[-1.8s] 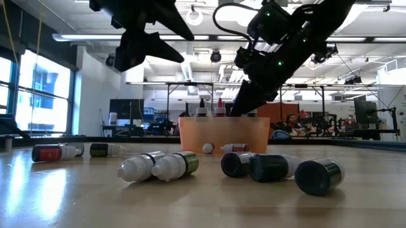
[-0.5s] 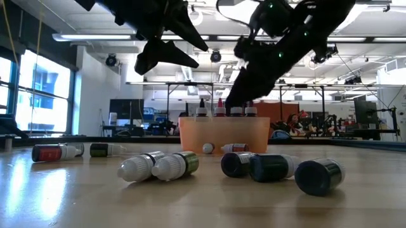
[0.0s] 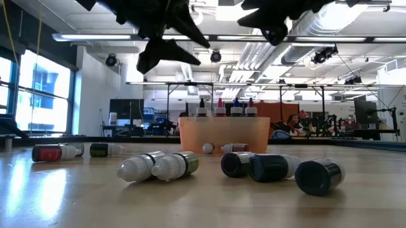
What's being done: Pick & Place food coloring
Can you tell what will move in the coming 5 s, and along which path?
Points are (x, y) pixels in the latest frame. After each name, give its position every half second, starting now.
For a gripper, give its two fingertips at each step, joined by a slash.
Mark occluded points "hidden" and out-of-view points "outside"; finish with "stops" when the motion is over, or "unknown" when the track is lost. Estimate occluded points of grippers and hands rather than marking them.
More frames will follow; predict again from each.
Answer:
green-labelled dropper bottle: (107, 150) (107, 150) (107, 150) (107, 150) (105, 150) (96, 150) (128, 127) (161, 104) (189, 96) (204, 116) (207, 135)
robot's left gripper: (201, 62)/(210, 46) (198, 65)/(206, 55) (180, 79)/(183, 67) (179, 81)/(182, 69) (114, 137)/(111, 137) (105, 159)/(101, 163) (104, 162)/(101, 164) (124, 148)/(124, 148) (208, 80)/(210, 80) (210, 118)/(213, 119) (209, 121)/(213, 122)
robot's right gripper: (241, 10)/(238, 22) (263, 18)/(258, 31) (274, 58)/(273, 66) (275, 61)/(274, 67) (273, 61)/(272, 67) (272, 60)/(271, 66) (272, 60)/(271, 66) (272, 60)/(271, 66) (301, 67)/(301, 71) (309, 73)/(311, 75) (306, 70)/(308, 73)

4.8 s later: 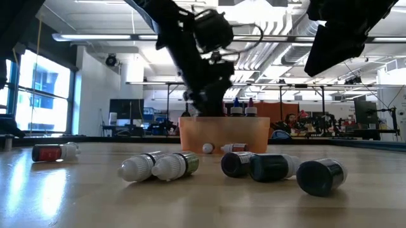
green-labelled dropper bottle: (208, 131) (205, 141) (203, 146) stops
grey white-capped dropper bottle: (70, 149) (70, 149) (70, 149) (70, 149) (70, 149) (77, 149) (90, 149) (95, 148) (103, 149) (178, 90) (199, 107)
robot's left gripper: (216, 125)/(221, 126) (178, 73)/(179, 72) (113, 59)/(110, 58) (75, 118)/(62, 120) (84, 127)/(66, 131) (87, 143)/(70, 147) (98, 145)/(87, 148) (106, 149)/(98, 152) (108, 155)/(102, 157) (188, 88)/(188, 89) (210, 101)/(211, 102)
robot's right gripper: (307, 71)/(309, 73) (304, 70)/(307, 72) (293, 77)/(294, 80) (279, 53)/(279, 59) (279, 53)/(279, 59) (279, 53)/(279, 59) (279, 53)/(279, 59) (279, 53)/(279, 59) (279, 52)/(279, 59) (275, 47)/(275, 55) (275, 48)/(275, 55)

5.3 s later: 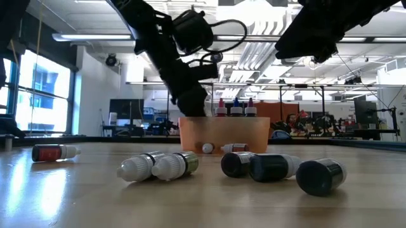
green-labelled dropper bottle: (203, 146) (201, 146) (201, 146) (200, 146) (200, 146) (200, 146) (200, 146) (199, 146) (195, 146) stops
grey white-capped dropper bottle: (201, 131) (205, 131) (218, 121) (223, 119) (222, 132) hidden hidden hidden hidden hidden hidden
orange-labelled dropper bottle: (235, 149) (235, 149) (235, 149) (235, 149) (235, 149) (235, 149) (235, 149) (234, 149) (234, 141) (231, 112) (236, 113)
robot's left gripper: (205, 124)/(207, 126) (208, 126)/(209, 128) (218, 111)/(219, 113) (221, 115)/(222, 117) (222, 120)/(225, 122) (194, 91)/(196, 89) (158, 82)/(159, 80) (154, 93)/(156, 91) (157, 91)/(159, 89) stops
robot's right gripper: (276, 49)/(276, 56) (275, 48)/(276, 56) (275, 48)/(276, 56) (276, 49)/(276, 56) (276, 49)/(276, 56) (266, 57)/(266, 64) (234, 114)/(237, 116) (231, 149)/(236, 146) (235, 155)/(237, 154) (225, 96)/(227, 97) (237, 120)/(239, 119)

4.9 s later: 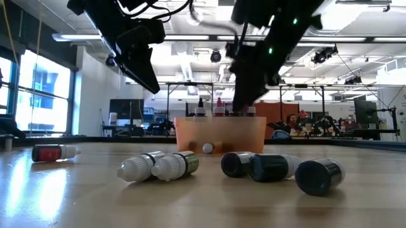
orange-labelled dropper bottle: (237, 110) (235, 127) hidden hidden hidden hidden hidden hidden hidden hidden hidden
dark purple dropper bottle: (241, 164) (241, 164) (241, 164) (241, 164) (240, 164) (238, 164) (228, 131) (227, 98) (246, 118) hidden hidden
dark teal dropper bottle: (276, 168) (276, 168) (276, 168) (276, 168) (280, 169) (286, 171) (288, 172) (287, 172) (287, 172) (287, 172) (283, 172)
robot's left gripper: (157, 91)/(159, 89) (157, 91)/(159, 89) (154, 93)/(156, 90) (103, 97)/(103, 91) (93, 96)/(94, 90) (93, 96)/(95, 90) (93, 96)/(94, 90) (93, 96)/(94, 90) (99, 95)/(100, 89) (99, 95)/(100, 89) (102, 93)/(103, 87)
robot's right gripper: (236, 110)/(238, 109) (232, 122)/(235, 120) (219, 104)/(220, 104) (239, 92)/(232, 96) (254, 108)/(238, 111) (248, 177)/(227, 168) (232, 176)/(221, 171) (219, 78)/(219, 76) (235, 122)/(235, 119) (234, 59)/(227, 64) (344, 51)/(297, 63)

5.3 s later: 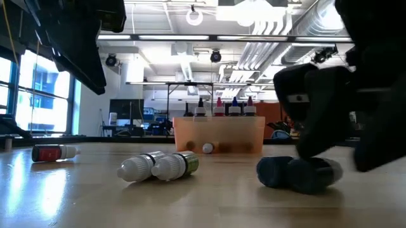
dark teal dropper bottle: (279, 171) (269, 169) (255, 168) (249, 167) (244, 167) (242, 167) (239, 166) (229, 163) (222, 161) hidden hidden
dark green dropper bottle: (314, 175) (325, 164) (298, 117) hidden hidden hidden hidden hidden hidden hidden hidden
robot's right gripper: (348, 171)/(300, 158) (315, 202)/(283, 188) (269, 72)/(256, 75) (226, 89)/(227, 88) (224, 108)/(226, 105) (220, 62)/(217, 65) (253, 110)/(229, 112) (232, 199)/(210, 189) (198, 125)/(192, 127) (224, 105)/(225, 103) (222, 115)/(224, 113)

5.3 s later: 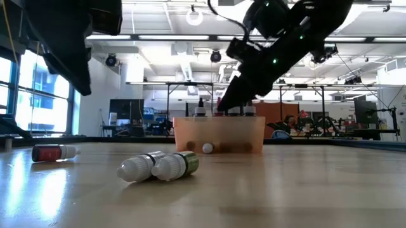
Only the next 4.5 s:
red-labelled dropper bottle: (55, 153) (58, 152) (60, 152) (60, 152) (60, 152) (96, 141) (169, 109) (202, 118) hidden hidden
robot's left gripper: (90, 93)/(90, 84) (57, 132)/(58, 128) (58, 150)/(58, 151) (66, 149)/(65, 150) (58, 167)/(56, 170) (81, 156)/(81, 157) (194, 93)/(196, 93) (200, 120)/(203, 120) (196, 110)/(202, 108) (160, 58)/(166, 56)
robot's right gripper: (219, 110)/(220, 109) (220, 59)/(220, 63) (222, 28)/(220, 34) (222, 28)/(220, 35) (222, 28)/(220, 35) (222, 28)/(220, 35) (222, 28)/(220, 35) (221, 28)/(219, 35) (217, 24)/(217, 31) (216, 15)/(213, 24)

